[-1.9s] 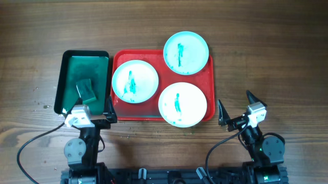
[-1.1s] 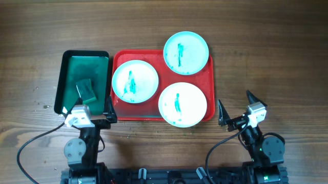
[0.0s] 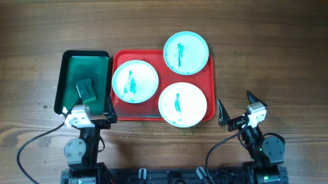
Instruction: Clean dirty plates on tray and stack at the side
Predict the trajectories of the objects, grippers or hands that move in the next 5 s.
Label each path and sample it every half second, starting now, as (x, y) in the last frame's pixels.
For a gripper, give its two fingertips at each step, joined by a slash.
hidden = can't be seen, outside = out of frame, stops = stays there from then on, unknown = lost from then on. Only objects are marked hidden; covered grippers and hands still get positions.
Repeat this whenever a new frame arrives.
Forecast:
green sponge: (86, 91) (86, 91) (86, 91) (86, 91) (86, 91) (86, 91) (86, 91) (86, 92) (87, 92) (110, 88) (133, 83)
robot's left gripper: (82, 98)/(108, 96) (82, 98)/(108, 96) (82, 98)/(108, 96) (82, 98)/(105, 93) (66, 55)/(92, 41) (58, 83)/(75, 66) (56, 94)/(71, 79) (79, 88)/(89, 82) (87, 94)/(91, 92) (89, 75)/(89, 75) (133, 81)/(133, 81)
robot's right gripper: (219, 100)/(246, 91) (219, 100)/(246, 91) (219, 100)/(246, 91) (217, 100)/(243, 89) (207, 54)/(231, 45) (162, 67)/(180, 62) (157, 74)/(158, 74) (156, 73)/(156, 73) (156, 73)/(156, 73) (155, 74)/(155, 74) (158, 74)/(159, 73)

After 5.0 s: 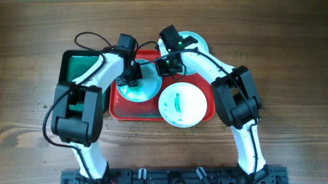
light blue plate: (138, 80) (138, 80) (139, 80) (140, 75) (142, 68) (143, 65) (151, 61) (185, 64) (225, 69) (241, 72) (241, 72)
white plate: (182, 105) (182, 105) (182, 105) (183, 105) (183, 105) (183, 105) (183, 105) (183, 105) (183, 105) (173, 99) (155, 89)
green sponge: (133, 83) (131, 79) (132, 77) (109, 71) (79, 63) (73, 62) (74, 62) (74, 62) stops
robot's left gripper: (133, 81)/(133, 81) (127, 73)/(127, 73) (143, 74)/(143, 74) (96, 61)/(96, 61) (71, 60)/(71, 60) (71, 60)/(71, 60) (71, 62)/(72, 61) (72, 55)/(72, 55) (72, 54)/(72, 54) (73, 56)/(73, 56) (74, 57)/(74, 57)
robot's right gripper: (158, 74)/(159, 73) (158, 73)/(158, 73) (158, 72)/(159, 72) (160, 75)/(160, 75) (154, 67)/(154, 67) (155, 57)/(155, 57) (161, 58)/(161, 58) (265, 56)/(265, 56) (250, 81)/(255, 85) (202, 99)/(209, 98) (200, 104)/(200, 104)

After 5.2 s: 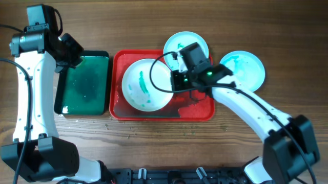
white plate: (148, 85) (140, 88) (139, 89) (143, 87) (142, 87) (140, 87) (140, 88) (140, 88) (141, 88) (142, 87) (148, 86)
green sponge: (77, 61) (118, 84) (138, 92) (146, 90) (156, 90) (133, 88) (127, 86) (141, 83) (140, 86) (134, 85) (111, 73)
robot's left gripper: (75, 57)/(75, 57) (118, 78)/(118, 77) (123, 96)/(123, 96) (147, 87)/(147, 87) (158, 93)/(158, 93) (135, 89)/(135, 89) (127, 84)/(127, 84) (137, 82)/(137, 82) (161, 104)/(161, 104) (129, 85)/(129, 85) (104, 68)/(104, 67)
robot's right gripper: (172, 80)/(172, 80) (161, 83)/(162, 83) (157, 85)/(157, 85) (162, 83)/(163, 83) (161, 83)/(161, 83) (161, 84)/(161, 84) (160, 84)/(161, 84) (160, 84)/(160, 84) (161, 84)/(161, 84) (162, 82)/(162, 82) (166, 86)/(166, 86)

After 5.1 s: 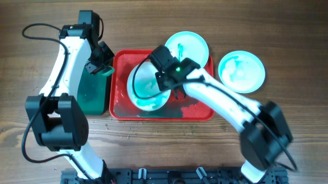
white plate: (149, 86) (165, 59) hidden (246, 60) (242, 71) stops
mint green plate: (186, 53) (186, 53) (186, 53) (186, 53) (186, 53) (173, 73) (165, 83) (156, 85) (145, 85) (143, 86) (143, 88)
green sponge: (107, 70) (108, 69) (119, 67) (121, 66) (122, 65) (123, 66) (124, 66) (129, 74) (134, 84) (127, 90) (148, 87)
robot's left gripper: (105, 66)/(105, 66) (106, 65)/(106, 65) (118, 64)/(118, 63) (120, 61)/(120, 61) (121, 61)/(121, 61) (121, 62)/(121, 62) (122, 62)/(122, 62) (127, 68)/(127, 68) (135, 82)/(135, 82) (125, 91)/(125, 91) (144, 82)/(144, 82)
robot's right gripper: (169, 79)/(169, 78) (178, 60)/(178, 60) (212, 59)/(212, 59) (266, 75)/(268, 76) (203, 55)/(211, 56) (200, 78)/(203, 78) (176, 77)/(186, 72) (171, 82)/(171, 82) (166, 84)/(166, 84) stops

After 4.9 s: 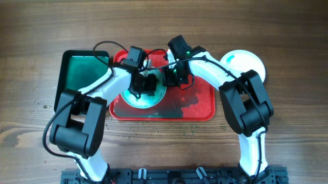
mint green plate: (143, 87) (143, 89) (143, 88) (143, 88) (143, 88) (143, 88) (143, 88) (143, 88) (143, 89) (157, 81) (176, 71)
green sponge: (150, 86) (143, 89) (140, 88) (151, 83) (144, 82) (143, 87) (144, 82) (146, 81) (121, 60) (121, 61) (121, 62)
robot's left gripper: (154, 90)/(154, 90) (136, 99)/(136, 99) (137, 83)/(137, 83) (147, 81)/(147, 81) (154, 85)/(154, 85) (152, 85)/(152, 85) (141, 78)/(141, 78) (145, 84)/(145, 84) (123, 62)/(123, 62) stops
robot's right gripper: (164, 85)/(164, 85) (164, 85)/(164, 85) (164, 85)/(164, 85) (164, 85)/(164, 85) (164, 85)/(164, 85) (164, 85)/(164, 85) (164, 85)/(164, 85) (164, 85)/(164, 85) (165, 87)/(165, 87) (188, 66)/(188, 66) (180, 73)/(181, 73)

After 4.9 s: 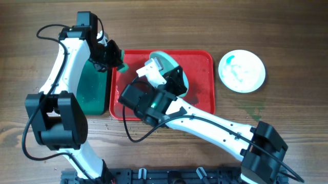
mint green plate: (169, 74) (206, 57) (241, 58) (240, 71) stops
green sponge: (121, 62) (121, 63) (119, 62) (107, 75) (92, 89) stops
robot's left gripper: (121, 63)/(121, 63) (121, 65)/(121, 65) (121, 61)/(121, 61) (88, 84)/(89, 83) (58, 59)/(76, 35) (58, 60)/(76, 34) (59, 60)/(76, 35) (59, 60)/(76, 35) (61, 39)/(85, 21) (78, 84)/(107, 83) (83, 99)/(109, 96)
robot's right gripper: (180, 68)/(180, 68) (208, 65)/(208, 65) (263, 75)/(265, 76) (189, 58)/(211, 57) (201, 37)/(228, 34) (239, 49)/(279, 35) (211, 99)/(238, 83) (207, 110)/(231, 93) stops

